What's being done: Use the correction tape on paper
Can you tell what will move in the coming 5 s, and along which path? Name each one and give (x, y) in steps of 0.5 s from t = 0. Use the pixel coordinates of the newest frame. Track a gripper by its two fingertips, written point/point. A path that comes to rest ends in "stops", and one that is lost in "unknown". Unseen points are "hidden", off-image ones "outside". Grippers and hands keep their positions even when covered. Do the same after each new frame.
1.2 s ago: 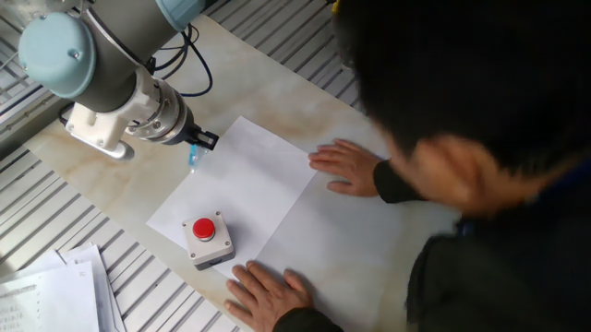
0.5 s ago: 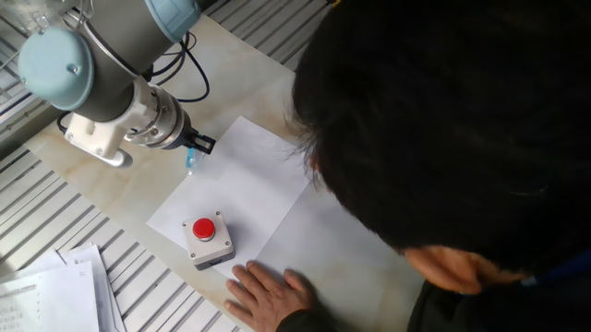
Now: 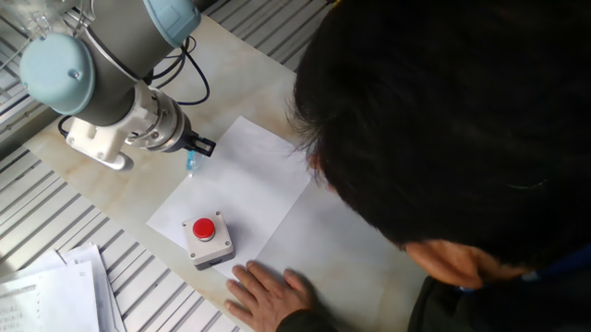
blue correction tape: (195, 160) (196, 161) (196, 161) (197, 160) (197, 158) (199, 156) (201, 155) (203, 153) (203, 162) (202, 174) (213, 187)
gripper: (200, 147)/(199, 147) (201, 148)/(200, 148) (202, 147)/(201, 147) (203, 146)/(202, 146) (203, 145)/(202, 145) (204, 144)/(203, 144) (206, 143)/(205, 143) (208, 141)/(207, 141) (210, 144)/(210, 144) (211, 160)/(210, 159) (216, 183)/(196, 174)

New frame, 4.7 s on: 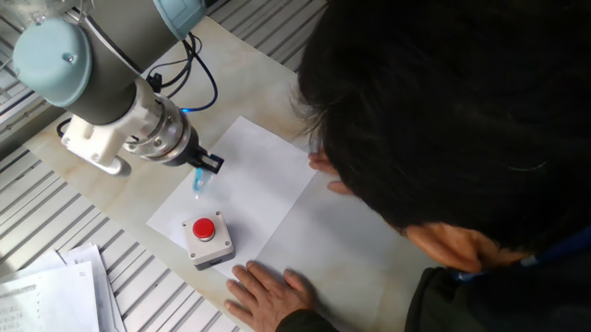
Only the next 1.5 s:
blue correction tape: (202, 179) (219, 191) (223, 196) (223, 196)
gripper: (215, 169)/(202, 163) (212, 187)/(198, 181) (197, 187)/(196, 186) (182, 177)/(181, 177)

